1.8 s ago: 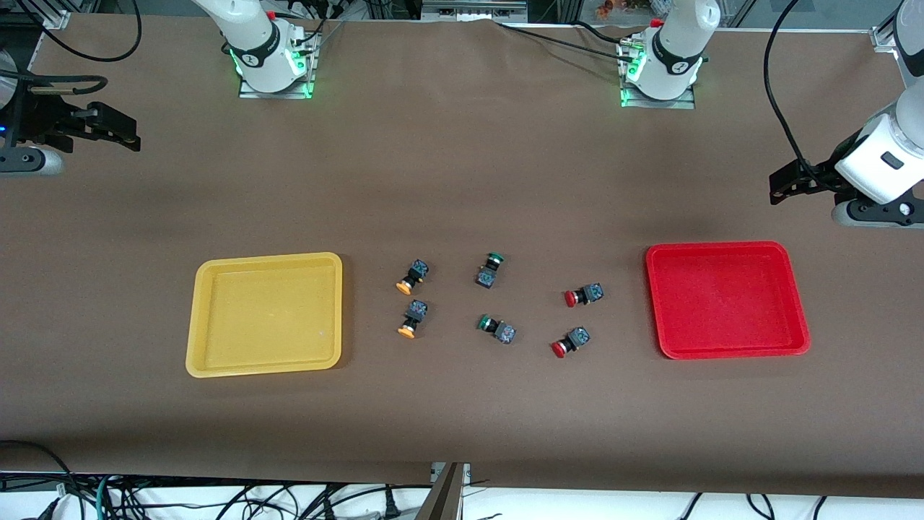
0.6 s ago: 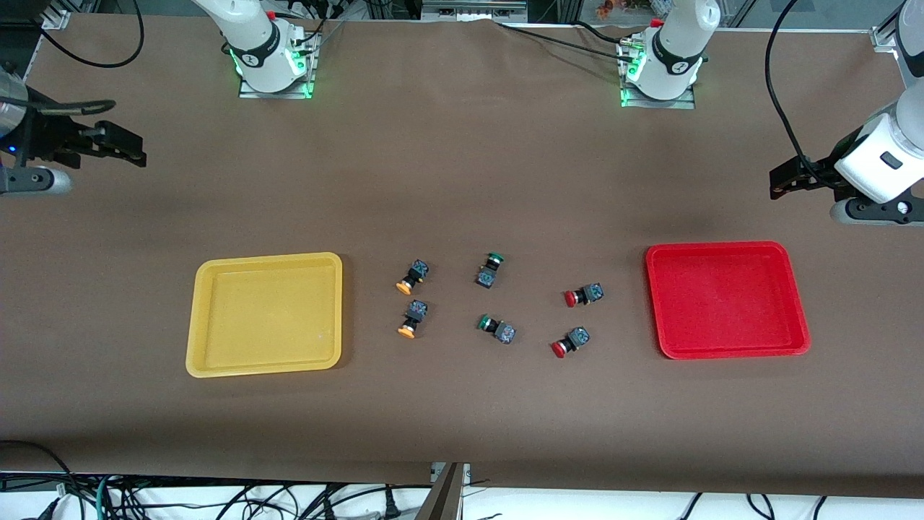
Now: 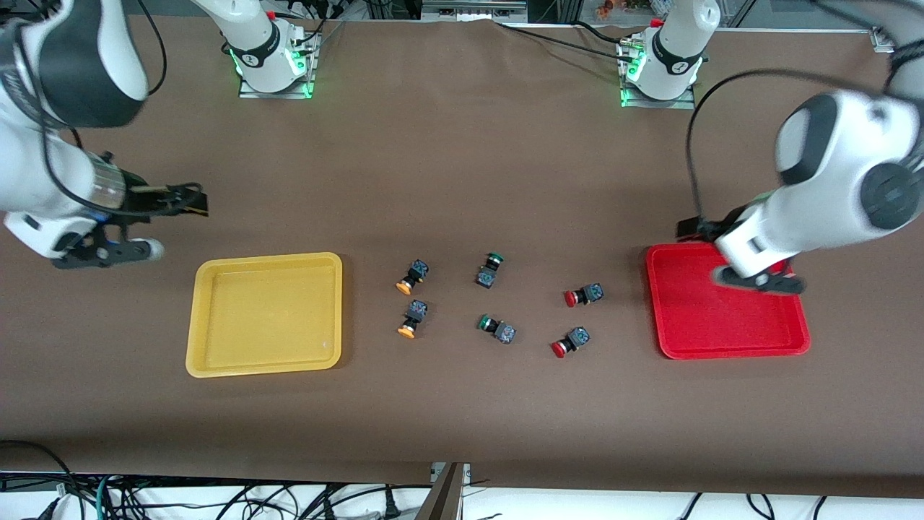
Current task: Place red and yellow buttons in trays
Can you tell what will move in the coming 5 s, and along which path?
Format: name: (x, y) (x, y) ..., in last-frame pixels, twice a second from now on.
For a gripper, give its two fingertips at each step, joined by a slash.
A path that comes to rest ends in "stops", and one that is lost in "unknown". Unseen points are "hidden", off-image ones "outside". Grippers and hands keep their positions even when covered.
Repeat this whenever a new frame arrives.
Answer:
yellow push button: (413, 276) (413, 276) (413, 276) (413, 276) (413, 276) (412, 278) (411, 280) (397, 286) (306, 295) (240, 299) (227, 300)
robot's left gripper: (676, 239)/(722, 246) (618, 254)/(658, 264) (614, 258)/(654, 269) (569, 282)/(606, 296) (540, 320)/(573, 345) (548, 322)/(576, 351) (557, 327)/(576, 348) (578, 337)/(590, 351) (655, 297)/(670, 311) (695, 268)/(710, 280) (696, 278)/(708, 289)
robot's right gripper: (154, 220)/(207, 215) (220, 255)/(267, 252) (268, 267)/(312, 269) (316, 266)/(357, 274) (366, 262)/(403, 277) (389, 265)/(422, 281) (405, 269)/(427, 280) (400, 276)/(415, 282) (300, 289)/(318, 293) (232, 295)/(249, 296) (216, 295)/(233, 295)

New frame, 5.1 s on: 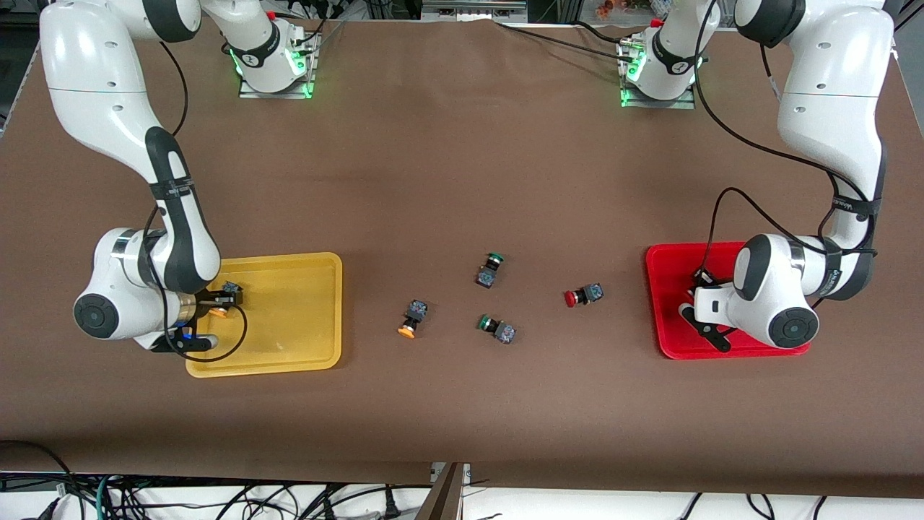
yellow push button: (413, 319) (413, 319) (413, 319) (414, 319) (414, 319) (414, 318) (421, 319) (432, 321) (440, 323) stops
red push button: (583, 295) (583, 295) hidden hidden hidden hidden hidden hidden hidden hidden (739, 305)
robot's left gripper: (695, 277)/(708, 290) (686, 270)/(712, 296) (635, 267)/(659, 300) (577, 277)/(597, 308) (577, 280)/(595, 308) (584, 284)/(594, 299) (677, 275)/(689, 291) (741, 290)/(750, 306) (738, 298)/(747, 314) (739, 289)/(758, 324) (740, 278)/(774, 315)
robot's right gripper: (215, 296)/(236, 296) (249, 307)/(289, 306) (330, 298)/(367, 312) (385, 302)/(416, 320) (397, 307)/(423, 322) (407, 313)/(414, 317) (407, 314)/(413, 317) (404, 304)/(432, 319) (415, 299)/(452, 305) (413, 312)/(451, 310) (427, 321)/(445, 319)

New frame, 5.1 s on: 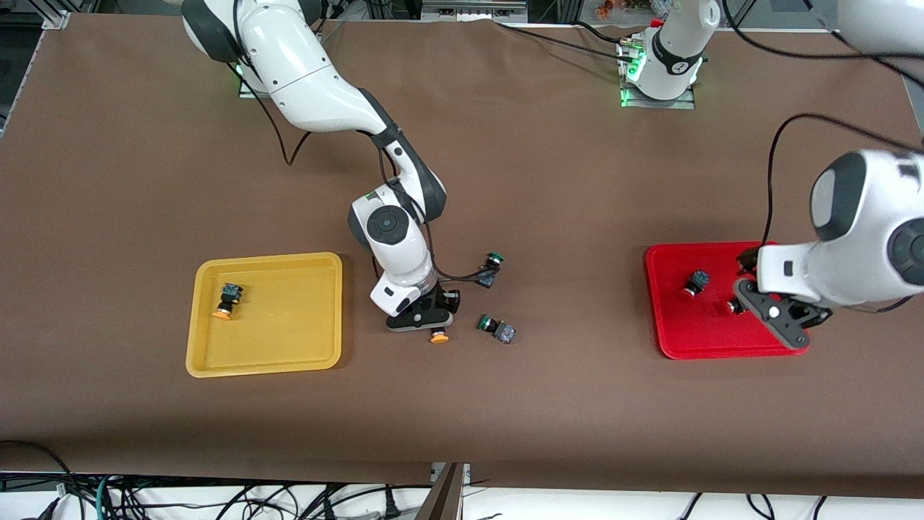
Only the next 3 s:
yellow push button: (439, 324) hidden (294, 308) stops
robot's left gripper: (742, 273)/(777, 310) (782, 210)/(834, 248) (747, 194)/(807, 202) (756, 206)/(810, 211) (762, 232)/(820, 238) stops
robot's right gripper: (427, 322)/(444, 320) (377, 325)/(394, 323) (284, 310)/(302, 307) (271, 297)/(300, 294) (206, 265)/(252, 258) (138, 211)/(194, 203) (69, 143)/(134, 135)

